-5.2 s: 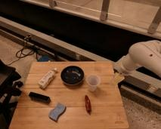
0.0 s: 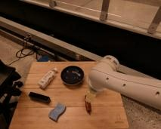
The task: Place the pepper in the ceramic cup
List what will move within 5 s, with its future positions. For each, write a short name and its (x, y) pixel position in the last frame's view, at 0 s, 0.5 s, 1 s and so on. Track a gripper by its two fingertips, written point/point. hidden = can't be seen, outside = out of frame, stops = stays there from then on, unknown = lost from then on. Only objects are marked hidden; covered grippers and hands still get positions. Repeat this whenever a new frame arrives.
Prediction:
robot's right gripper: (88, 100)/(97, 82) (86, 100)/(94, 82) (84, 106)/(91, 87) (82, 116)/(88, 97) (81, 114)/(87, 96) (80, 113)/(86, 96) (80, 113)/(86, 96) (78, 112)/(86, 96) (79, 108)/(91, 96) (81, 107)/(94, 96) (81, 106)/(93, 96)

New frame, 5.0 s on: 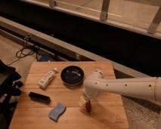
red pepper: (88, 104) (88, 102) (88, 100) (89, 97) (89, 95) (89, 92) (89, 90) (89, 87) (89, 85) (90, 82) (90, 80)
robot's right gripper: (81, 106)/(93, 96) (80, 106)/(93, 96) (81, 108)/(93, 99) (83, 106)/(92, 100) (85, 105)/(90, 101) (86, 102)/(89, 99) (85, 96)/(88, 93) (81, 89)/(85, 86) (81, 85)/(84, 82) (85, 81)/(88, 78) (86, 81)/(89, 78)

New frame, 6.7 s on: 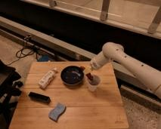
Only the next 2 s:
red pepper: (87, 73) (92, 74) (93, 77) (92, 78) (93, 81)
robot's right gripper: (83, 74)/(88, 70) (90, 74)/(91, 73) (89, 78)/(94, 75) (87, 80)/(95, 73) (87, 79)/(96, 71)

